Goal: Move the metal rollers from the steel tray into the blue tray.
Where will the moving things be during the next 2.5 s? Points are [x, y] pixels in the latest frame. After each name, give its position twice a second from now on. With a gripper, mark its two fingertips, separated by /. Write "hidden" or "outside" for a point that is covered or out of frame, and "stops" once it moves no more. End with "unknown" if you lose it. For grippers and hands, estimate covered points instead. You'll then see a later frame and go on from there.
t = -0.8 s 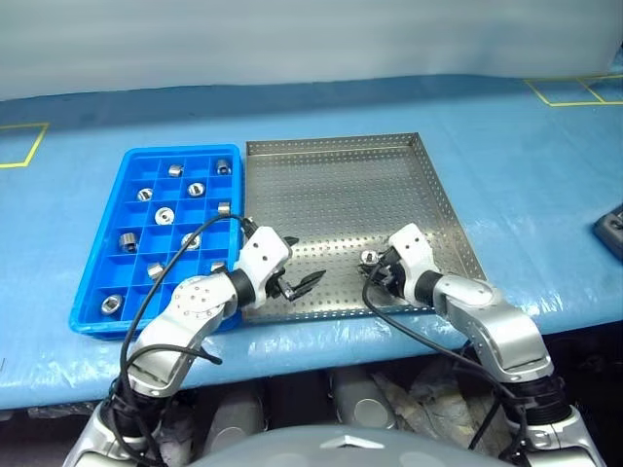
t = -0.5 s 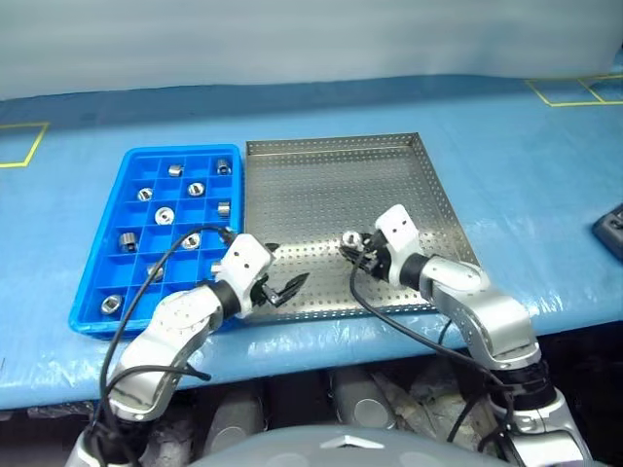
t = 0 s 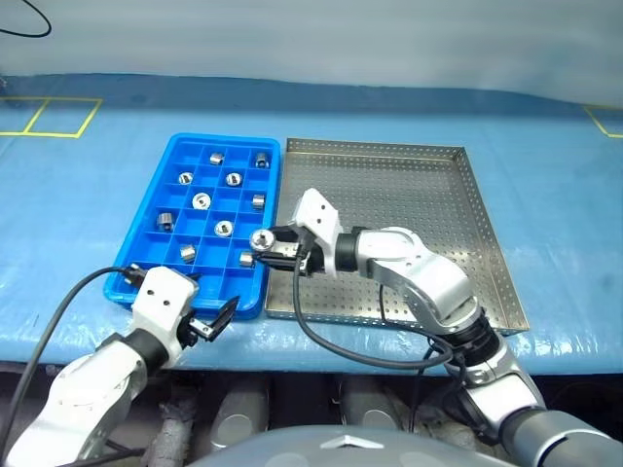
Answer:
metal roller: [262, 240] [223, 259] [212, 269] [221, 276] [209, 285] [195, 298]
left gripper: [201, 275]/[239, 296] [154, 282]/[201, 291] [143, 283]/[193, 291] [173, 253]/[221, 266] [211, 222]/[253, 242] [241, 207]/[277, 231]
right gripper: [262, 231]/[252, 255] [224, 250]/[216, 274] [214, 259]/[204, 284] [224, 212]/[208, 246] [296, 189]/[274, 221] [364, 203]/[337, 231]

